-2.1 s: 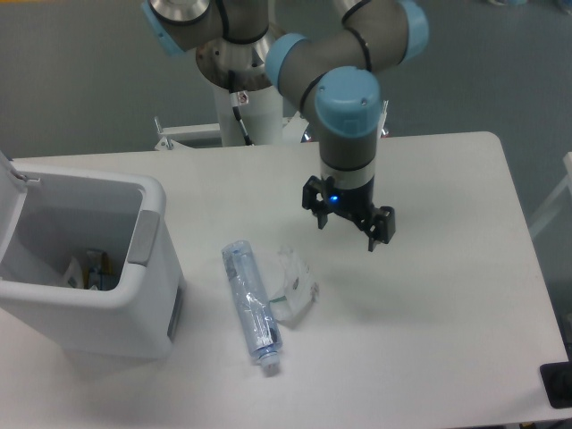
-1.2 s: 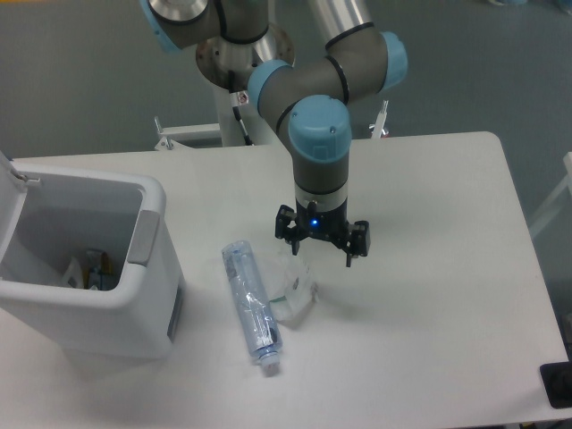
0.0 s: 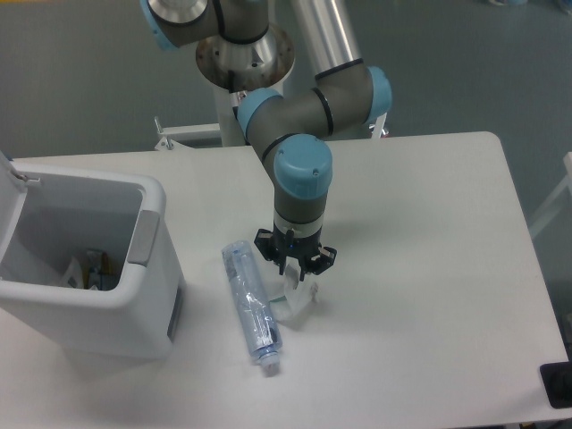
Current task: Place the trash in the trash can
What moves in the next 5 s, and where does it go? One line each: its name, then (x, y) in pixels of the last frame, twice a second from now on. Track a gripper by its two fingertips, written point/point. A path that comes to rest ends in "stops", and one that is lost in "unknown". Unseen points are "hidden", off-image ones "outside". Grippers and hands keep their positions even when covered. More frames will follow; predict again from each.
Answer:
crumpled white plastic wrapper: (294, 287) (296, 301) (294, 322) (238, 297) (187, 287) (136, 277) (86, 267) stops
black two-finger gripper: (282, 274)/(302, 280) (307, 291)/(312, 292) (312, 306)/(316, 307) (265, 273)/(270, 273) (201, 243)/(232, 254) (137, 214)/(194, 235) (73, 185)/(156, 216) (182, 262)/(258, 274) (237, 324)/(304, 321) (228, 338)/(290, 334) (219, 352)/(275, 348)

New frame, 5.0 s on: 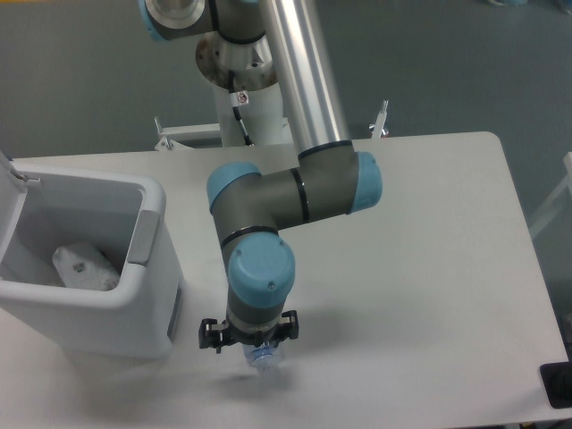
clear plastic bottle: (249, 306) (249, 306) hidden hidden hidden (242, 321) (224, 329) (179, 300) (117, 261) (49, 259) hidden
black two-finger gripper: (219, 352)/(275, 348) (228, 356)/(284, 351) (240, 366)/(294, 360) (245, 372)/(283, 368) (248, 375)/(269, 374) (245, 392)/(272, 387) (223, 398)/(259, 396) (167, 360)/(210, 363) (96, 317)/(142, 325) (11, 307)/(55, 320) (0, 270)/(88, 308)

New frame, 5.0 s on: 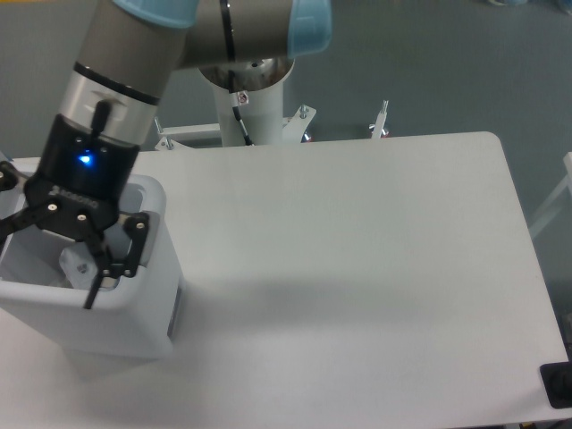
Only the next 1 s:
black two-finger gripper: (0, 270)/(88, 308) (113, 256)/(206, 275) (238, 217)/(316, 227)

